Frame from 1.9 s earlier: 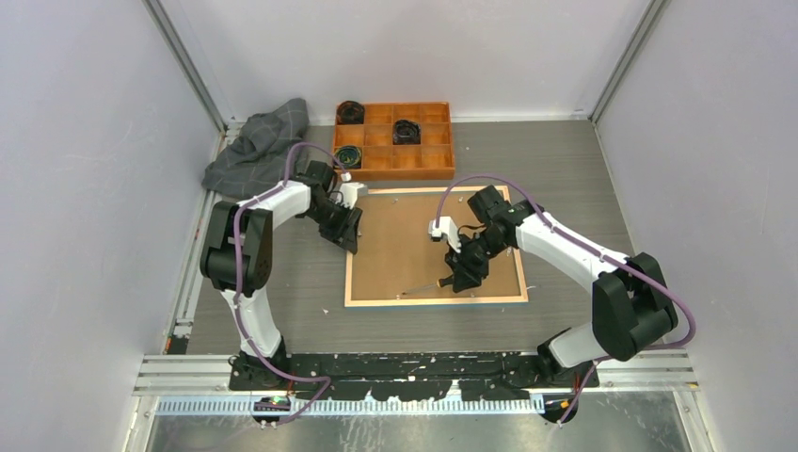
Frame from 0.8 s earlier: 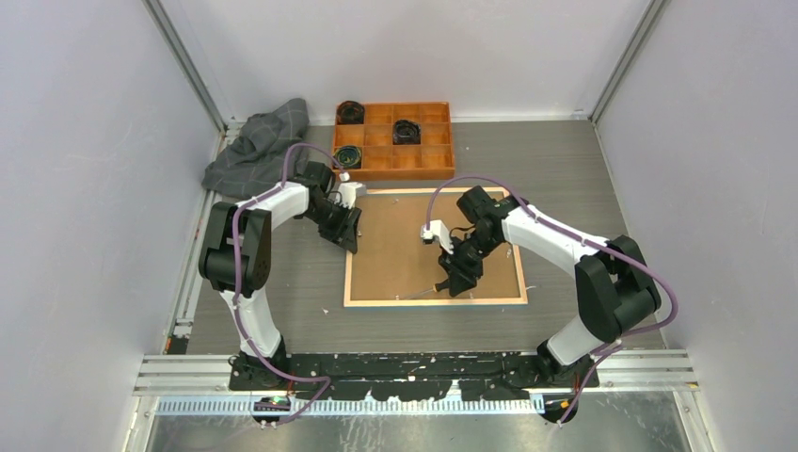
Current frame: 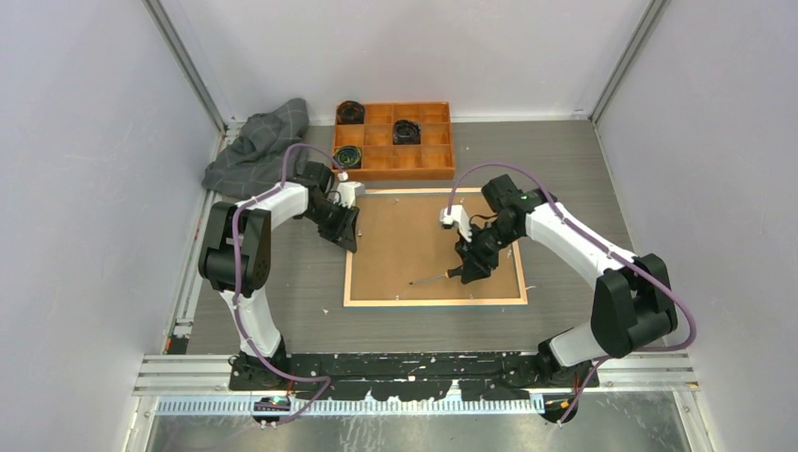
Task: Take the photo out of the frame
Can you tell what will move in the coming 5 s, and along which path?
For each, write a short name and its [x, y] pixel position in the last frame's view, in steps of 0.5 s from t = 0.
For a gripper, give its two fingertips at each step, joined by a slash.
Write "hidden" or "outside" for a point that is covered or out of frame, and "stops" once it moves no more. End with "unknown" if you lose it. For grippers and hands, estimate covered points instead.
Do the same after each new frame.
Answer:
wooden picture frame: [433, 246] [430, 248] [418, 258] stops
black and yellow screwdriver: [443, 276] [441, 276] [422, 276] [414, 284] [412, 284] [419, 268] [433, 245] [449, 221] [429, 245] [404, 281] [403, 290]
robot's left gripper: [349, 247]/[356, 249] [344, 244]/[351, 247] [332, 242]/[338, 247] [329, 241]/[334, 245] [328, 241]/[335, 246] [315, 243]/[332, 253] [305, 230]/[325, 244] [294, 229]/[316, 245] [299, 227]/[320, 242] [305, 233]/[326, 248] [313, 236]/[334, 250]
robot's right gripper: [462, 280]/[463, 271] [463, 280]/[464, 271] [442, 282]/[444, 272] [426, 291]/[428, 283] [427, 291]/[429, 283] [439, 272]/[441, 261] [447, 263]/[450, 253] [463, 231]/[469, 221] [451, 262]/[455, 252] [424, 286]/[424, 276] [422, 303]/[421, 293]

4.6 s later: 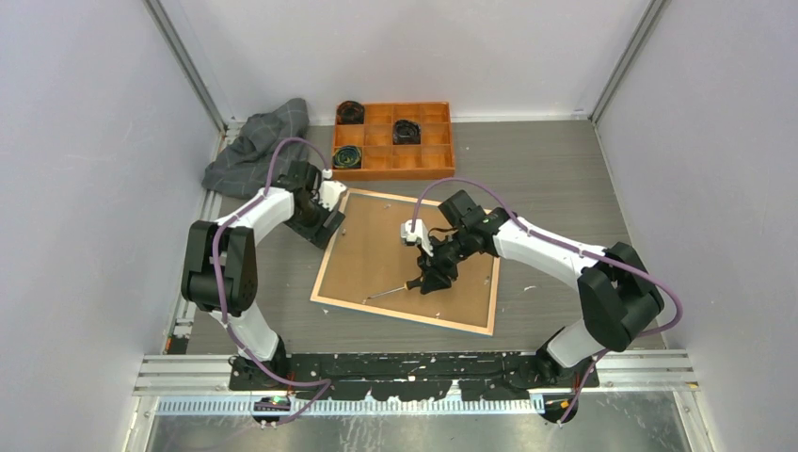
robot's left gripper: [306, 233]/[327, 247] [312, 236]/[334, 250] [312, 233]/[334, 246] [325, 234]/[346, 246] [328, 239]/[348, 249] [329, 246]/[347, 255] [330, 248]/[347, 255] [331, 249]/[347, 256] stops
robot's right gripper: [422, 290]/[421, 279] [420, 301]/[420, 291] [429, 296]/[429, 286] [433, 298]/[432, 288] [429, 305]/[430, 296] [428, 300]/[430, 292] [429, 304]/[430, 295] [428, 308]/[429, 299] stops

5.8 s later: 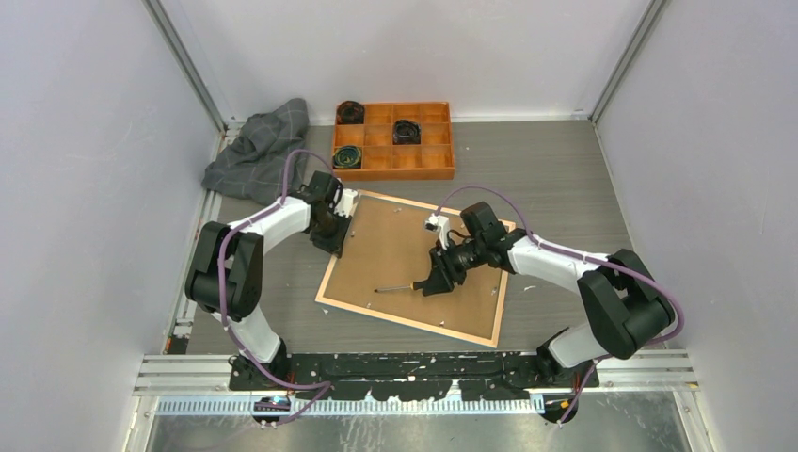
black and yellow screwdriver: [409, 287] [405, 296] [402, 300] [401, 301] [400, 303] [395, 303] [387, 297] [378, 285] [375, 278] [380, 257] [402, 229]
robot's right gripper: [424, 292]/[427, 286] [423, 301]/[426, 295] [420, 303]/[422, 298] [420, 305]/[422, 299] [420, 308]/[423, 302] [412, 306]/[414, 300] [401, 297]/[404, 291] [391, 279]/[395, 273] [382, 267]/[388, 262] [387, 234]/[395, 234] [394, 218]/[403, 215]

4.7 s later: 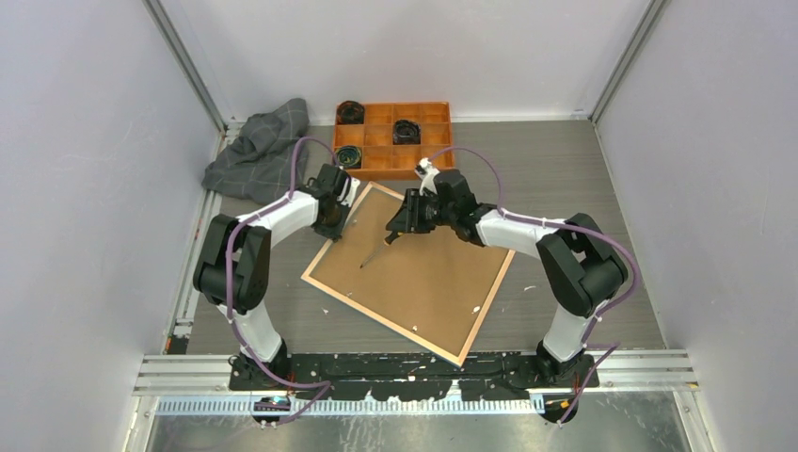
wooden picture frame: [410, 270] [410, 266] [400, 268] [398, 268] [396, 268] [395, 268] [395, 268] [395, 268] [392, 270] [387, 272] [386, 272]
black and yellow screwdriver: [384, 245] [419, 214] [464, 199] [478, 196] [491, 193] [497, 212] [499, 243] [500, 246] [501, 261] [499, 278] [499, 279]
robot's left gripper: [332, 237]/[337, 239] [331, 232]/[335, 234] [323, 228]/[327, 230] [296, 197]/[323, 211] [282, 230]/[305, 255] [278, 255]/[296, 282] [266, 273]/[286, 300] [265, 265]/[289, 287] [263, 261]/[287, 282] [266, 256]/[291, 277] [267, 254]/[291, 277]
robot's right gripper: [389, 227]/[397, 227] [418, 201]/[427, 198] [464, 186]/[473, 182] [478, 193]/[487, 188] [485, 184]/[494, 178] [491, 201]/[501, 198] [485, 220]/[494, 217] [484, 224]/[494, 222] [480, 238]/[490, 235] [476, 264]/[484, 259] [473, 266]/[481, 260]

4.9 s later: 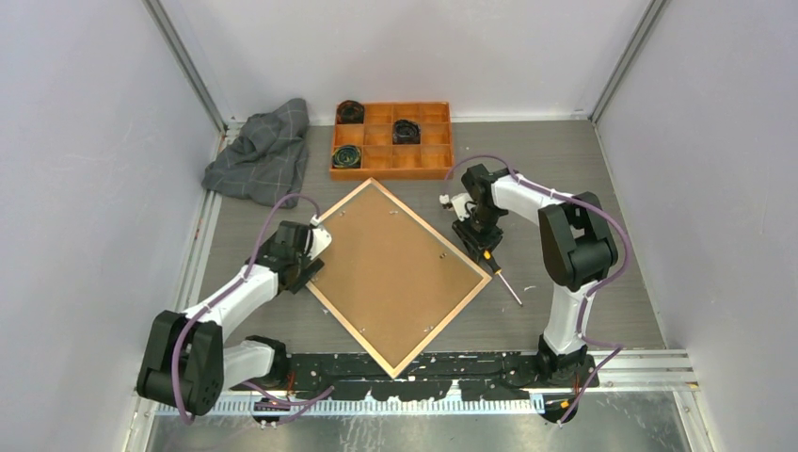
black and yellow screwdriver: [501, 277] [478, 297] [495, 274] [500, 265] [494, 265] stops
robot's left gripper: [267, 255]/[291, 277] [268, 252]/[293, 274] [277, 240]/[306, 264] [281, 248]/[311, 271] [282, 249]/[312, 272] [280, 250]/[310, 272] [277, 249]/[307, 271] [278, 250]/[308, 271] [276, 250]/[306, 271] [273, 249]/[301, 271] [273, 252]/[299, 277]
robot's right gripper: [474, 265]/[482, 259] [453, 282]/[458, 277] [468, 263]/[475, 258] [480, 248]/[489, 243] [469, 247]/[488, 237] [434, 235]/[451, 226] [430, 240]/[441, 235] [436, 238]/[437, 237] [442, 237]/[445, 235] stops

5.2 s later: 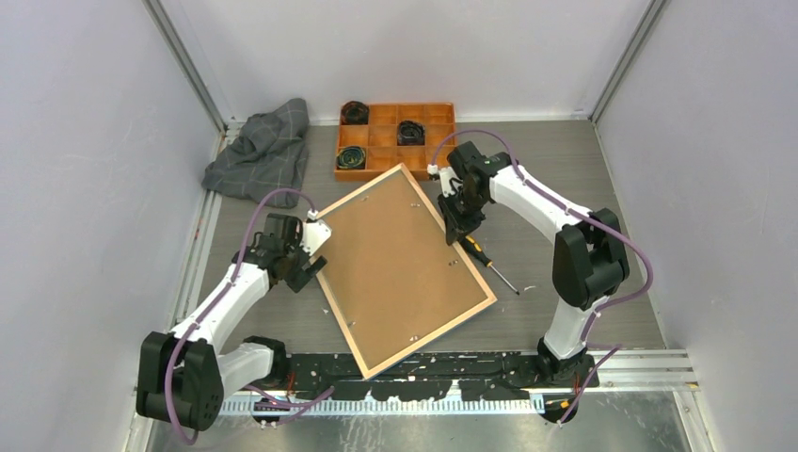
wooden picture frame: [393, 268] [395, 274] [398, 281] [401, 281] [409, 277] stops
black and yellow screwdriver: [490, 265] [490, 265] [490, 265] [490, 265] [493, 263] [492, 216] [473, 170] [444, 159] [446, 168] [439, 180] [428, 194]
robot's left gripper: [273, 253]/[299, 278] [272, 253]/[298, 277] [279, 244]/[304, 266] [294, 217]/[319, 239] [308, 204]/[333, 224] [291, 181]/[323, 206] [372, 158]/[392, 190] [411, 180]/[431, 211] [422, 195]/[427, 201] [419, 212]/[419, 212] [416, 218]/[416, 218]
robot's right gripper: [451, 242]/[455, 240] [460, 264]/[464, 263] [458, 273]/[467, 269] [476, 253]/[492, 245] [482, 261]/[496, 254] [499, 232]/[503, 232] [462, 136]/[464, 137] [442, 156]/[444, 158] [443, 166]/[446, 169] [446, 159]/[461, 167] [440, 155]/[445, 156]

